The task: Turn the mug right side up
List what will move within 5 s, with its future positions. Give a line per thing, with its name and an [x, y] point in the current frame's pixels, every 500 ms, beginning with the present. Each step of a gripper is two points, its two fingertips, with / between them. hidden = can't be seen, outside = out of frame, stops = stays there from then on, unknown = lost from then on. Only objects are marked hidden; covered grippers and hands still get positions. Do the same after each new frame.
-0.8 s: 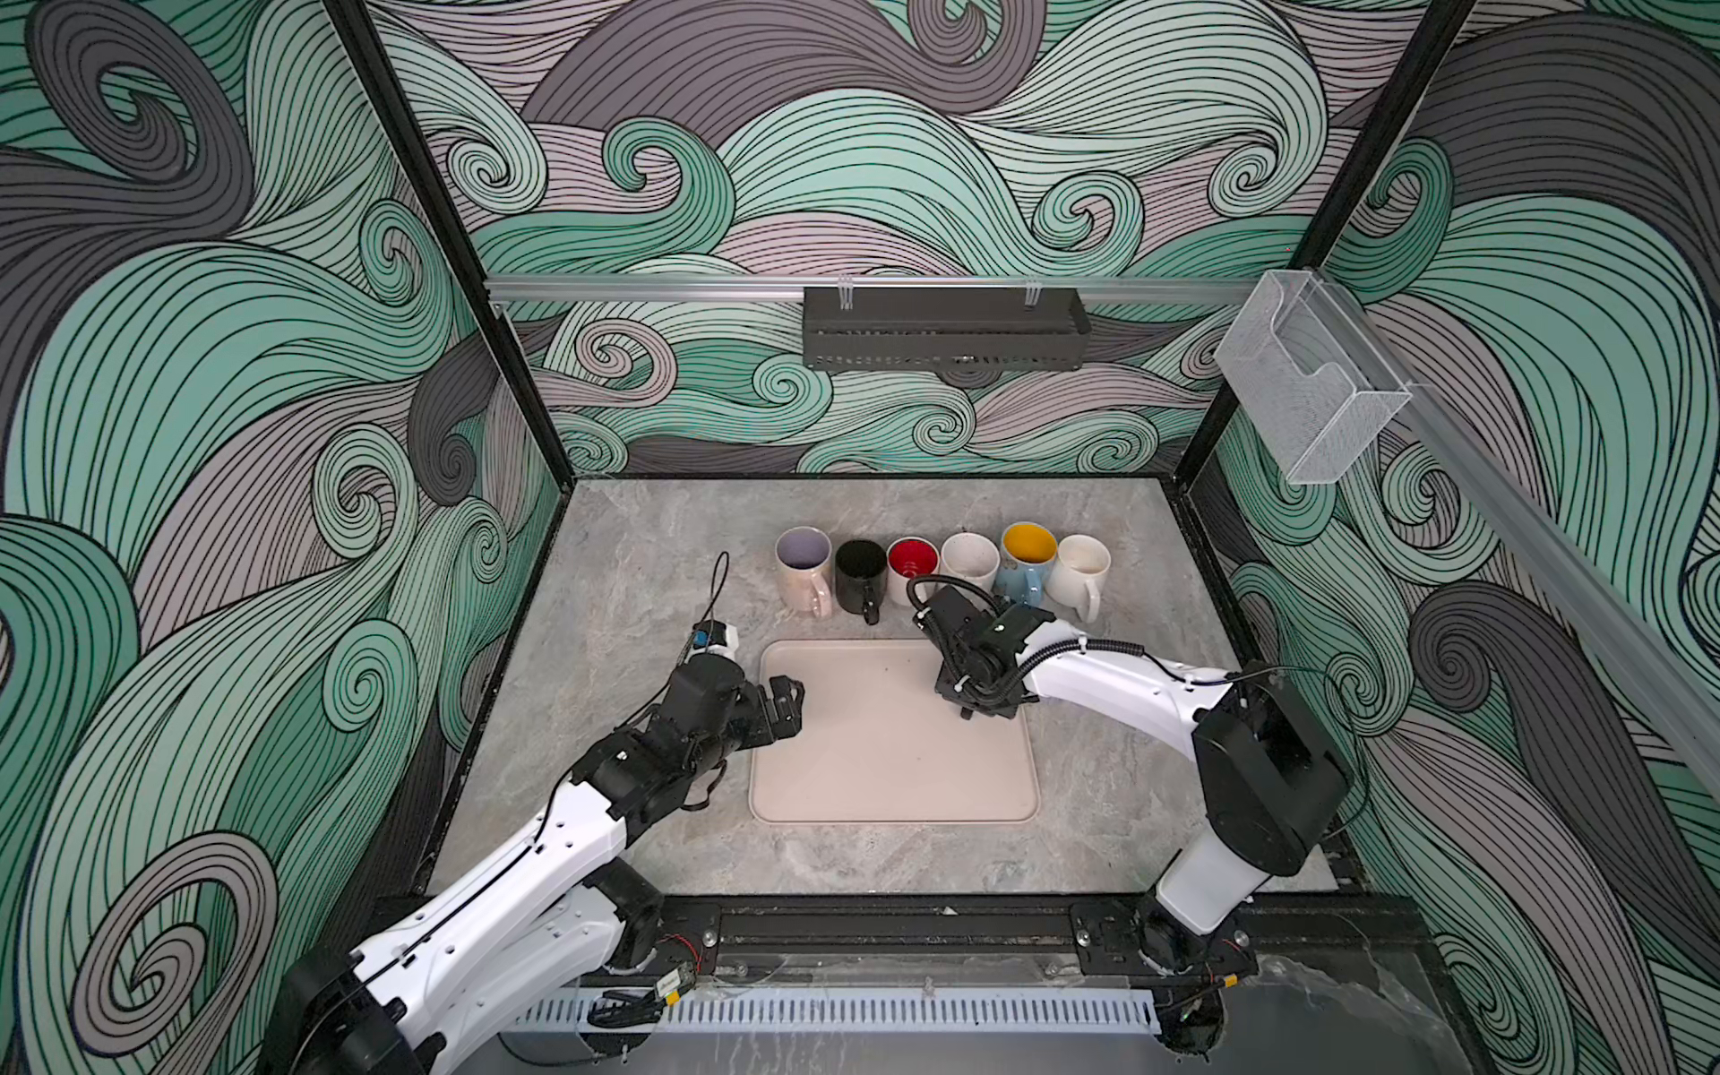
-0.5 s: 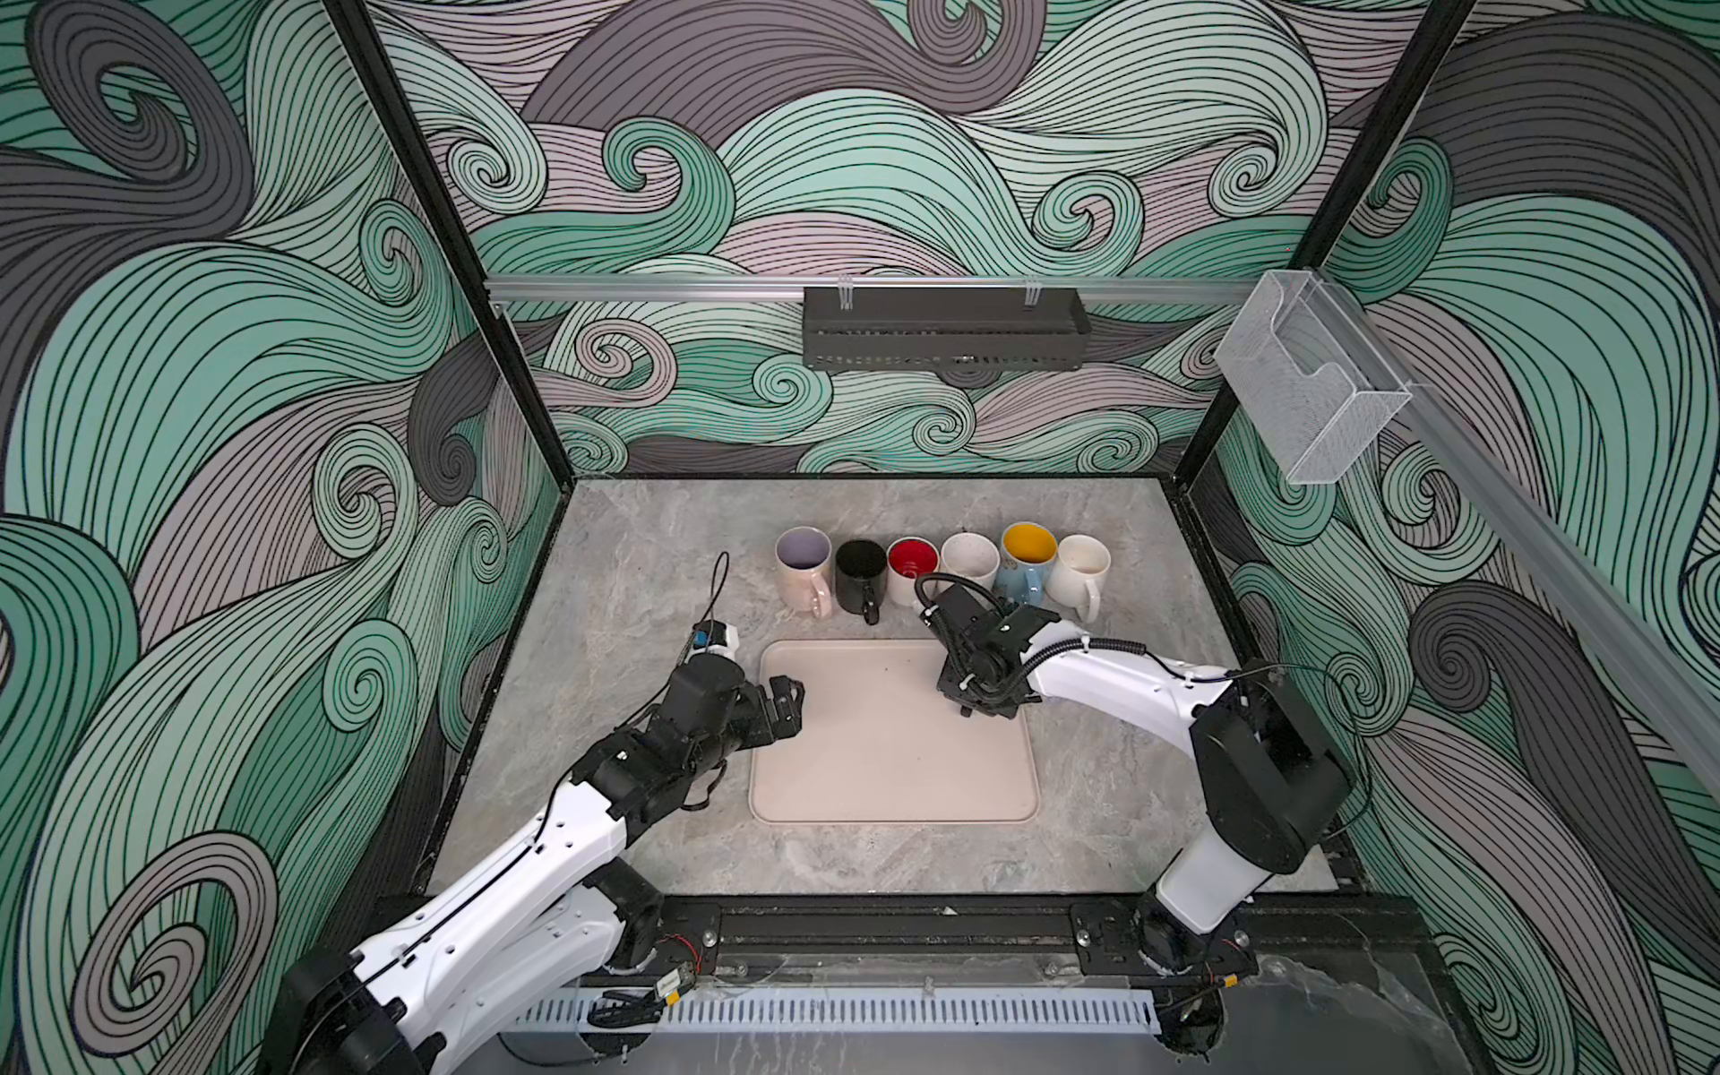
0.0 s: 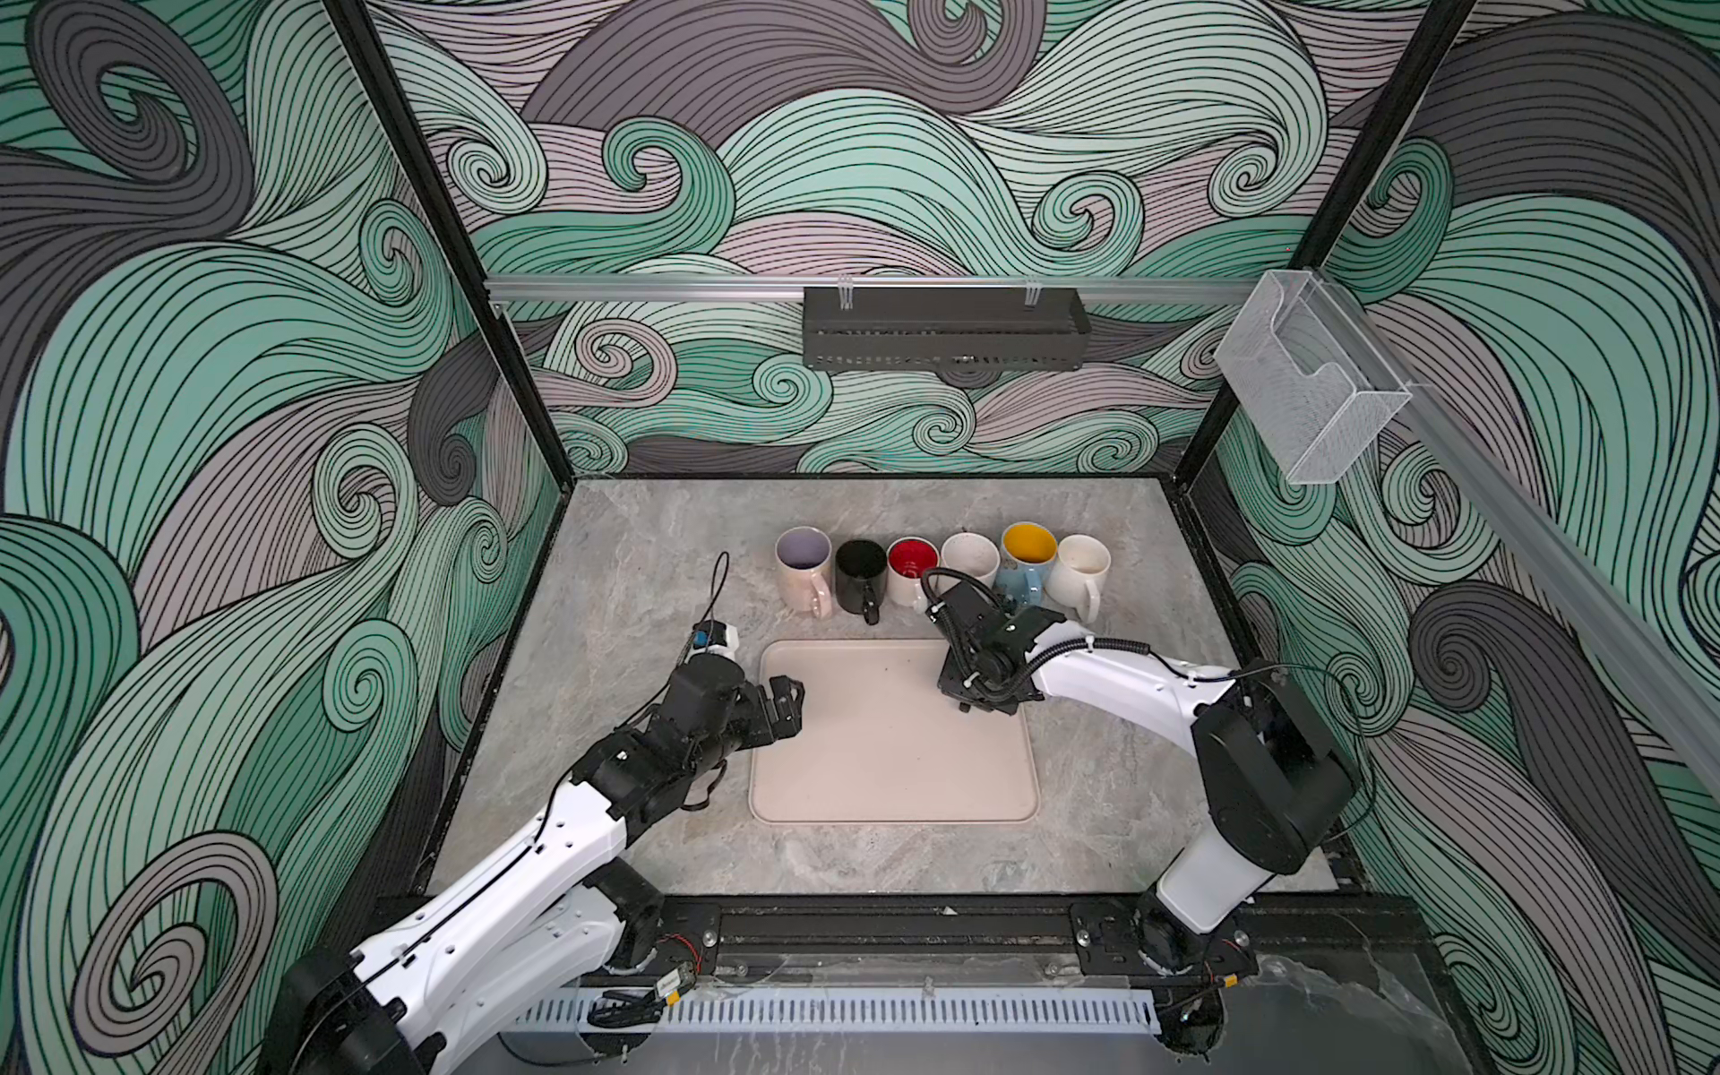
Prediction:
black and white mug: hidden [973, 637] [894, 561] [859, 560] [835, 579] [819, 590] [808, 595] [799, 598] [789, 603] stops
robot's left gripper: [740, 703]/[802, 689] [742, 702]/[803, 688] [772, 676]/[818, 667] [779, 646]/[786, 638] [795, 636]/[795, 631] [796, 639]/[796, 633] [796, 641]/[796, 636] [795, 641]/[794, 637] [792, 646]/[792, 644] stops
robot's right gripper: [964, 688]/[973, 691] [969, 667]/[978, 670] [887, 589]/[891, 591] [855, 594]/[855, 597] [835, 618]/[835, 620] [822, 629]/[822, 632] [810, 637]/[809, 639] [800, 642]/[799, 644] [792, 650]/[792, 651] stops

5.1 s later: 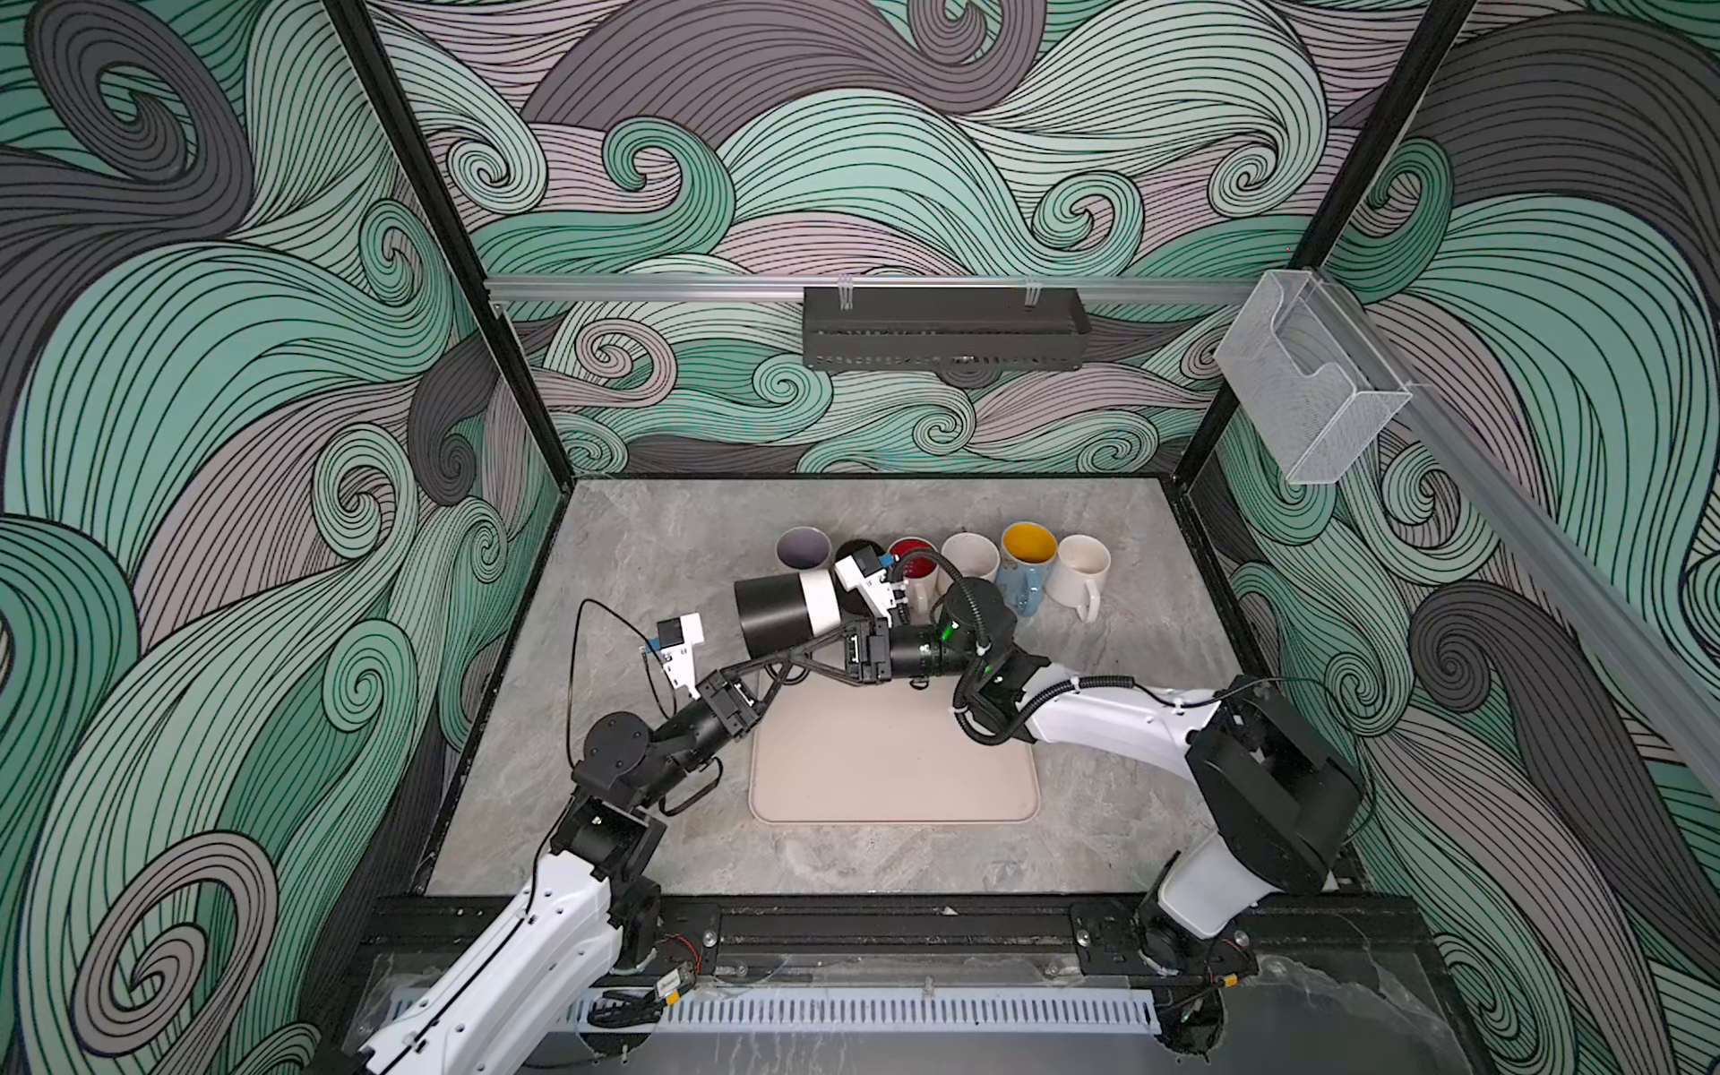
black and white mug: [787, 615] [758, 583] [715, 521] [722, 546] [728, 558] [741, 568] stops
robot's left gripper: [789, 654]/[789, 652] [766, 626]/[768, 624] [721, 566]/[730, 564] [709, 578]/[720, 577] [715, 592]/[725, 591] [727, 603]/[737, 602] [740, 596]/[749, 595] [744, 603]/[753, 602] [744, 603]/[753, 603] [725, 597]/[769, 592] [660, 592]/[732, 577]
robot's right gripper: [791, 658]/[792, 661] [804, 674]/[806, 678] [840, 668]/[853, 668] [882, 661]/[900, 659] [898, 653]/[915, 652] [900, 652]/[918, 652] [902, 655]/[920, 655] [904, 658]/[923, 657] [906, 662]/[924, 662] [908, 658]/[927, 658] [939, 635]/[995, 626]

